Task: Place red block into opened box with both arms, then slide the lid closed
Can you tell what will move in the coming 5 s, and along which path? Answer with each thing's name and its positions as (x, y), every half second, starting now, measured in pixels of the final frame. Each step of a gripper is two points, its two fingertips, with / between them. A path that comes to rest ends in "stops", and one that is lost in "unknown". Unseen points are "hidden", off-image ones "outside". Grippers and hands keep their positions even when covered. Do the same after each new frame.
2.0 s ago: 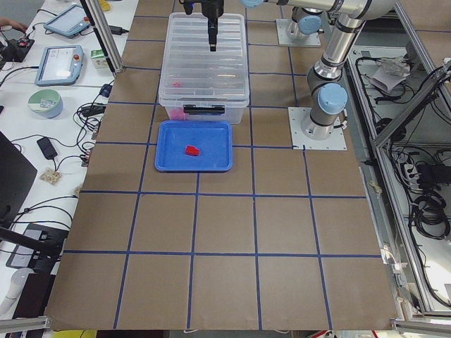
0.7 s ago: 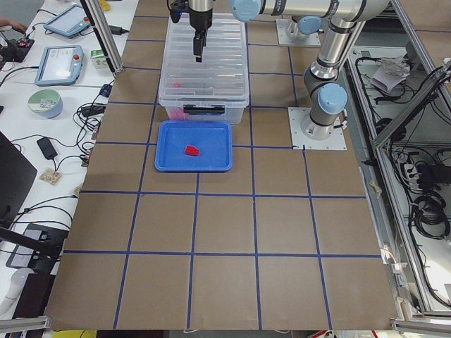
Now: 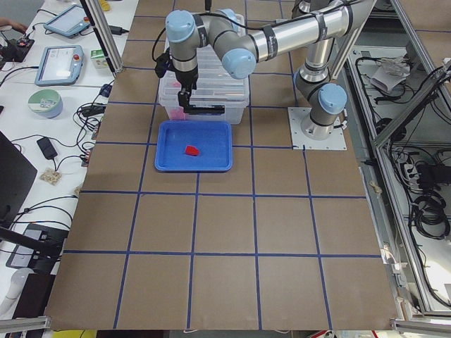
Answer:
red block: (192, 151) (192, 151) (192, 151) (192, 151) (191, 147) (186, 129) (182, 110) (191, 104) (201, 97) (207, 92) hidden
clear ribbed plastic lid: (205, 56) (205, 52) (206, 46) (206, 37) (207, 30) (207, 28) stops
left gripper: (183, 106)/(185, 101) (181, 130)/(184, 124) (180, 153)/(183, 145) (183, 157)/(186, 148) (185, 156)/(187, 146) (182, 135)/(183, 128) (178, 115)/(179, 109) (189, 107)/(189, 102) (199, 100)/(199, 96) (207, 96)/(207, 92) (211, 100)/(210, 95)

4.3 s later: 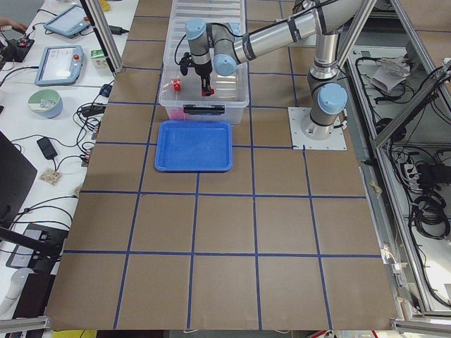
clear ribbed plastic lid: (207, 26) (207, 26) (207, 26) (207, 26) (207, 26) (207, 26) (207, 26) (207, 26) (207, 27) (207, 34) (206, 42)
left gripper: (206, 95)/(206, 91) (210, 99)/(210, 94) (213, 103)/(213, 98) (216, 106)/(216, 101) (210, 101)/(210, 96) (209, 85)/(209, 80) (209, 68)/(209, 63) (209, 54)/(209, 49) stops

